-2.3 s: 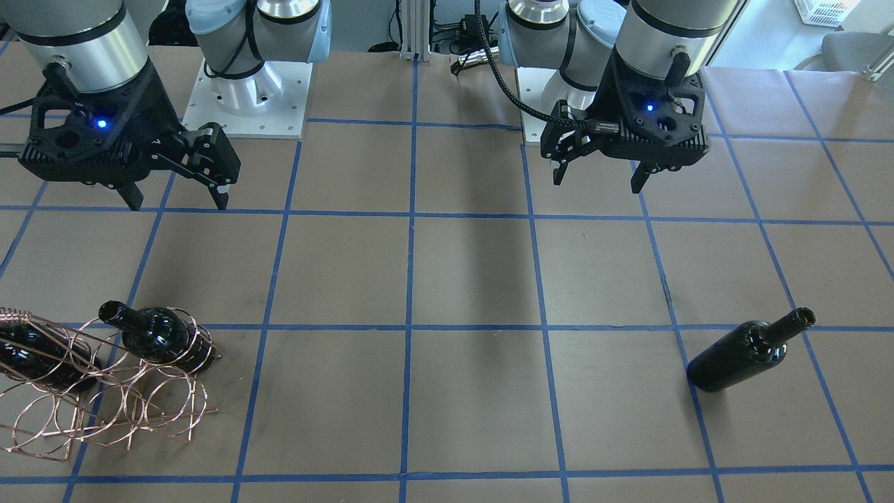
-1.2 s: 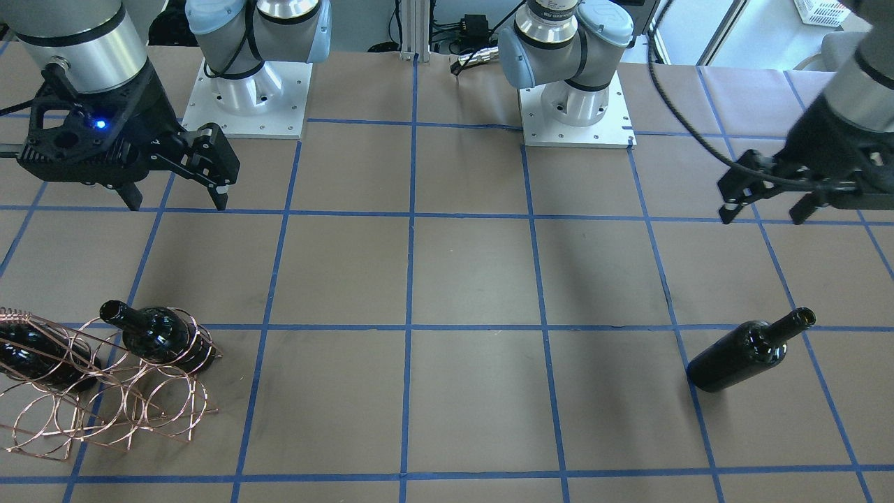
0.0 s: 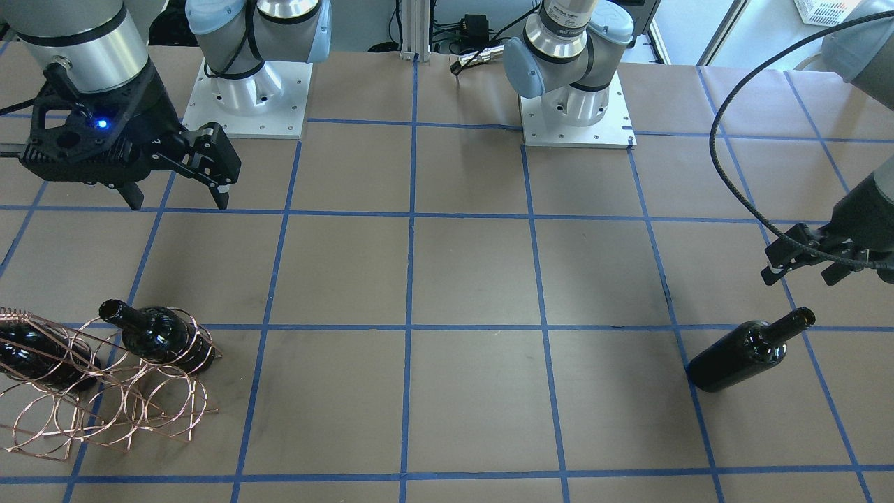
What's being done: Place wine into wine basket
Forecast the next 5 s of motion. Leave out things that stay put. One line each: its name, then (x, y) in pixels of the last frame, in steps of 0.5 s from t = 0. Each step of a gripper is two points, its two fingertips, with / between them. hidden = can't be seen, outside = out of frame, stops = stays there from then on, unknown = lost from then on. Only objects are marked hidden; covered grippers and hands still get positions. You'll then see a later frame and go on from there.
dark wine bottle: (746, 352) (746, 352) (746, 352) (746, 352) (737, 346) (716, 331) (694, 315) (611, 277) (523, 237) (484, 229) (448, 222)
robot's left gripper: (823, 281)/(767, 281) (821, 306)/(764, 308) (820, 323)/(760, 324) (815, 330)/(766, 332) (803, 329)/(774, 330) (798, 326)/(777, 326) (746, 289)/(723, 290) (620, 224)/(597, 225) (514, 186)/(493, 184) (470, 179)/(449, 176) (458, 191)/(438, 188)

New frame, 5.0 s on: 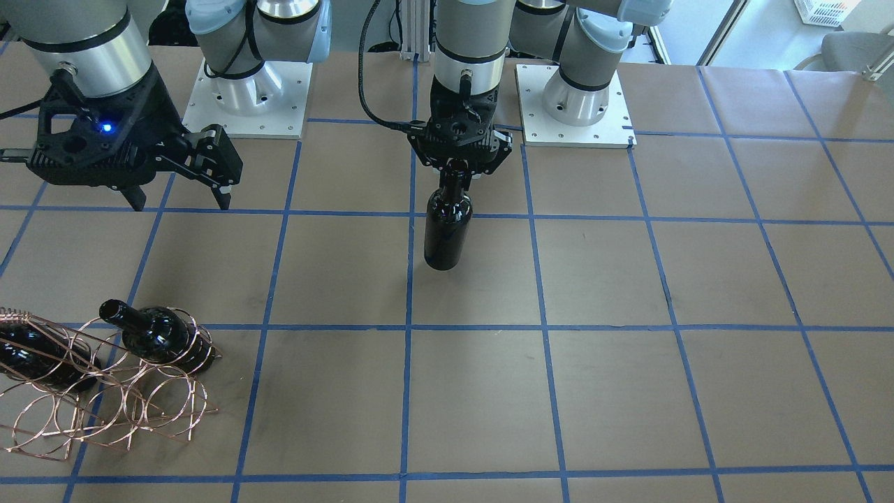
robot's left gripper: (459, 191)/(439, 188) (453, 192)/(433, 190) (448, 191)/(428, 189) (447, 193)/(427, 190) (446, 194)/(426, 191) (449, 196)/(425, 193) (467, 200)/(420, 195) (559, 190)/(491, 182) (684, 194)/(613, 189) (716, 198)/(649, 197) (733, 194)/(665, 196)
robot's right gripper: (224, 204)/(145, 205) (224, 199)/(145, 199) (224, 193)/(144, 193) (225, 187)/(146, 186) (228, 186)/(150, 185) (231, 186)/(155, 186) (232, 185)/(156, 185) (237, 184)/(161, 184) (291, 172)/(217, 171) (389, 155)/(322, 156) (456, 175)/(395, 175)

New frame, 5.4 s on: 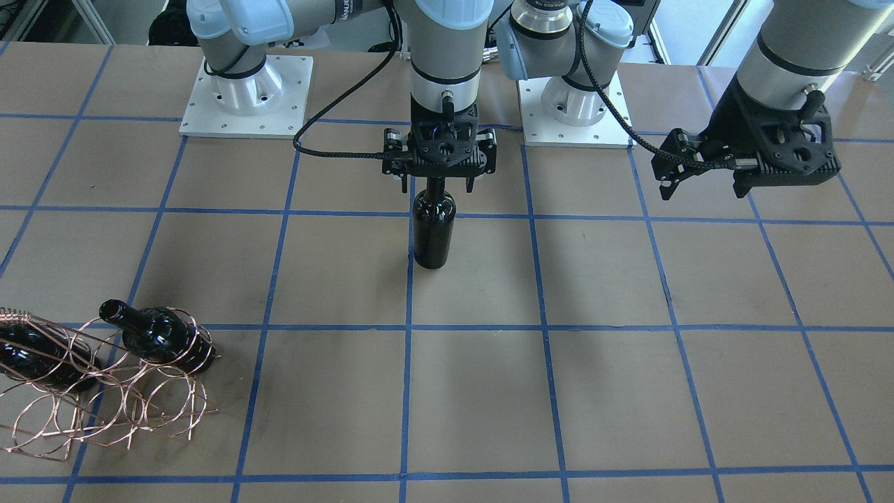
dark wine bottle: (434, 221) (434, 221) (434, 221) (434, 221) (434, 221) (434, 221) (436, 221) (438, 221) (440, 221) (421, 218) (395, 214)
robot's right gripper: (465, 189)/(406, 189) (460, 192)/(403, 192) (456, 196)/(410, 196) (453, 199)/(413, 198) (441, 200)/(424, 200) (453, 197)/(411, 196) (450, 189)/(403, 187) (450, 189)/(408, 188) (452, 188)/(422, 188) (452, 184)/(433, 184) (415, 178)/(394, 180)

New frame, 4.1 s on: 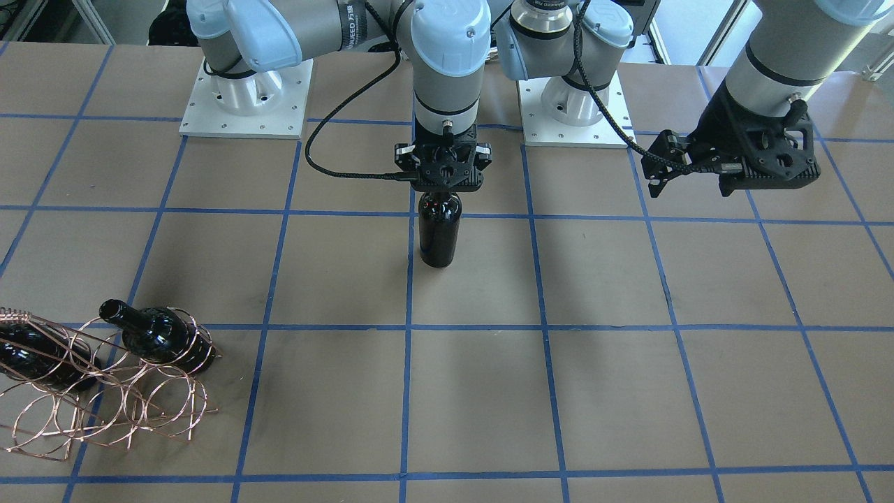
dark wine bottle: (440, 221) (414, 217) (381, 212) (253, 193) (157, 194) (103, 222) (50, 250) (35, 272) (43, 287) (54, 301) (63, 315)
robot's left gripper: (719, 192)/(654, 193) (719, 192)/(654, 193) (719, 192)/(654, 193) (718, 192)/(654, 193) (719, 192)/(654, 193) (718, 192)/(654, 193) (719, 192)/(654, 193) (717, 192)/(653, 193) (717, 192)/(652, 193) (714, 191)/(650, 193) (685, 178)/(619, 181)
robot's right gripper: (452, 186)/(429, 186) (449, 183)/(430, 183) (391, 174)/(369, 177) (252, 148)/(226, 152) (118, 123)/(88, 128) (26, 139)/outside outside (4, 216)/outside (15, 240)/outside (21, 262)/outside (26, 272)/outside

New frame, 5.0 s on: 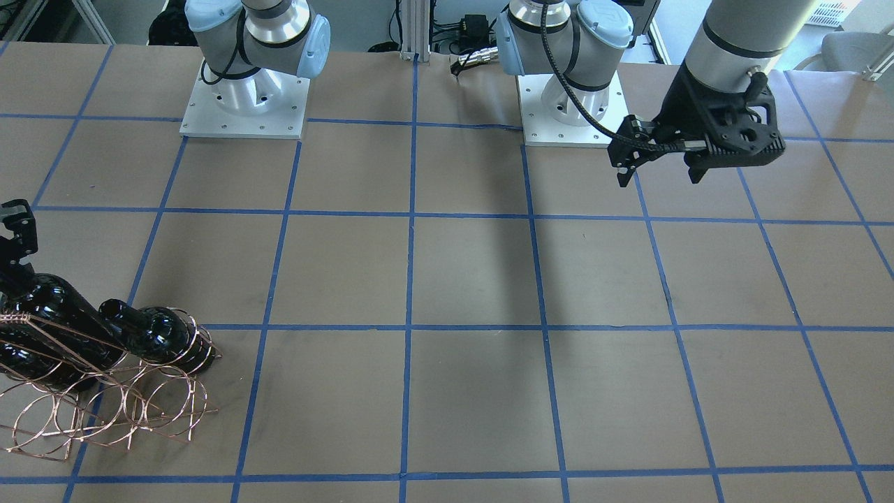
dark wine bottle: (63, 314) (69, 320) (75, 326) (80, 330) (84, 332) (87, 334) stops
robot's left gripper: (689, 180)/(624, 184) (639, 156)/(573, 155) (628, 156)/(562, 154) (637, 167)/(568, 165) (636, 175)/(566, 173) (628, 175)/(559, 171) (639, 160)/(567, 154) (642, 155)/(569, 149) (642, 159)/(571, 153) (639, 157)/(569, 151) (631, 163)/(562, 157)
robot's right gripper: (25, 272)/outside (47, 279)/(18, 292) (50, 289)/(22, 302) (55, 292)/(28, 306) (59, 295)/(32, 308) (66, 299)/(40, 312) (69, 301)/(43, 314) (76, 293)/(35, 314) (71, 250)/outside (70, 203)/outside (127, 172)/(43, 162)

